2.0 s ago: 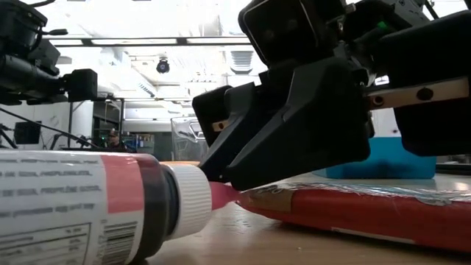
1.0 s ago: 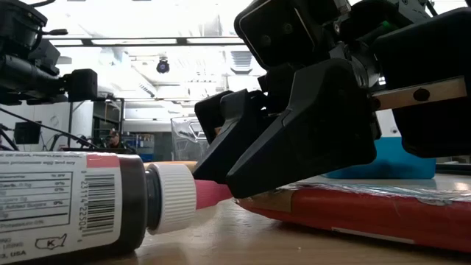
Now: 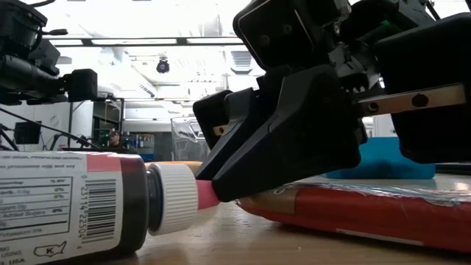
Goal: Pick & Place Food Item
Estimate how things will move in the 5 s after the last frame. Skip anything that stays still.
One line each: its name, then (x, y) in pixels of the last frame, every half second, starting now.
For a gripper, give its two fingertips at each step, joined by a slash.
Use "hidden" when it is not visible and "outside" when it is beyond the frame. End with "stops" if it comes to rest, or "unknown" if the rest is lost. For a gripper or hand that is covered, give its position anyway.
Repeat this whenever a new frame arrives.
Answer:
pink food coloring bottle: (78, 206) (80, 209) (80, 200) (69, 206) (66, 209) (66, 209) (65, 209) (65, 208) (67, 204) (78, 196) (117, 180)
red plastic-wrapped food packet: (371, 215) (372, 214) (376, 218) (382, 220) (383, 217) stops
robot's right gripper: (216, 191)/(204, 189) (210, 187)/(204, 187) (217, 197)/(210, 197) (226, 206)/(210, 205) (227, 203)/(203, 201) (221, 202)/(205, 200) (213, 199)/(203, 197) (209, 199)/(201, 198) (208, 200)/(207, 200) (213, 153)/(212, 153) (246, 103)/(245, 103)

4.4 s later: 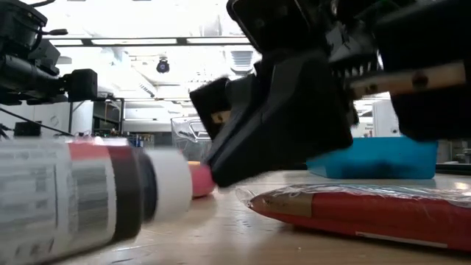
pink food coloring bottle: (70, 199) (109, 183) (148, 168) (176, 157) (193, 149) (200, 147) (223, 139) (251, 116) (288, 115) (323, 112) (333, 89)
robot's right gripper: (213, 174)/(211, 174) (242, 109)/(240, 109) (275, 111)/(274, 111) (257, 77)/(256, 78) (268, 81)/(268, 81) (265, 70)/(264, 71) (273, 65)/(272, 65) (284, 46)/(284, 46) (308, 45)/(307, 46) (327, 54)/(327, 55) (332, 36)/(332, 36)

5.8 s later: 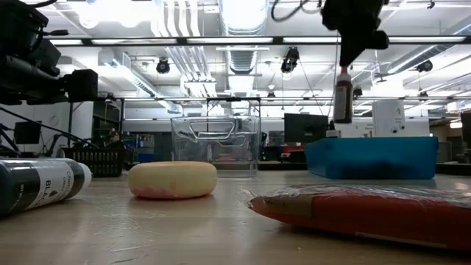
pink food coloring bottle: (343, 97) (346, 123) (342, 134) (337, 144) (336, 147) stops
robot's right gripper: (344, 68)/(344, 68) (343, 95)/(343, 95) (335, 108)/(335, 108) (333, 121)/(334, 121) (331, 120)/(332, 120) (330, 118)/(335, 119) (320, 89)/(325, 92) (287, 22)/(289, 30) (255, 20)/(257, 29) (257, 13)/(256, 24) (252, 25)/(252, 33)

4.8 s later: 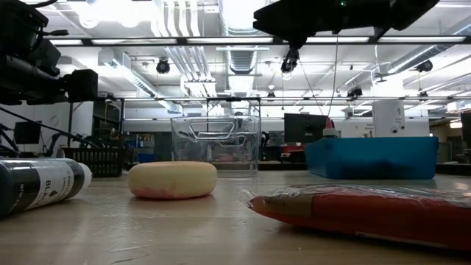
robot's left gripper: (69, 99)/(88, 98) (69, 99)/(88, 98) (69, 99)/(88, 98) (69, 99)/(88, 98) (114, 101)/(124, 92) (142, 59)/(144, 47) (164, 64)/(170, 49) (137, 92)/(153, 78) (119, 99)/(144, 84) (88, 131)/(122, 117) (71, 166)/(106, 157)
robot's right gripper: (253, 18)/(253, 26) (253, 33)/(253, 37) stops

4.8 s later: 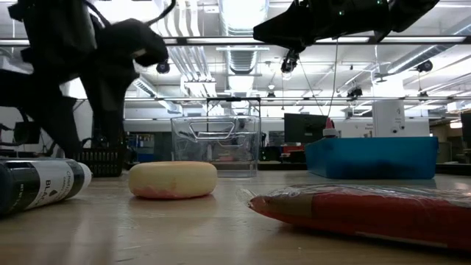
black food coloring bottle: (37, 185) (37, 185) (37, 185) (46, 175) (59, 163) (71, 150) (113, 129) (158, 97) (195, 85) (216, 86) (213, 78)
robot's left gripper: (74, 154)/(111, 143) (67, 178)/(101, 171) (75, 182)/(105, 176) (86, 184)/(91, 183) (98, 178)/(102, 177) (135, 129)/(139, 127) (162, 91)/(164, 89) (190, 51)/(191, 50) (218, 46)/(220, 45) (233, 66)/(234, 65) (225, 46)/(227, 45)

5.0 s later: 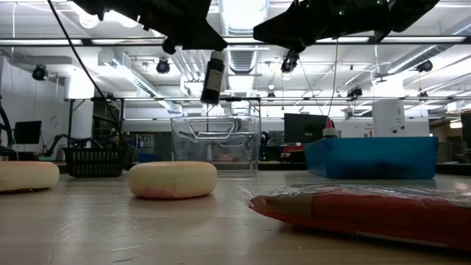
black food coloring bottle: (213, 78) (217, 82) (242, 151) (249, 165) stops
robot's left gripper: (225, 46)/(227, 45) (226, 45)/(229, 44) (225, 45)/(226, 45) (226, 45)/(226, 45) (222, 74)/(222, 74) (230, 101)/(230, 101) (241, 124)/(242, 123) (239, 143)/(248, 138) (238, 152)/(250, 146) (234, 151)/(247, 145) (235, 148)/(247, 143)

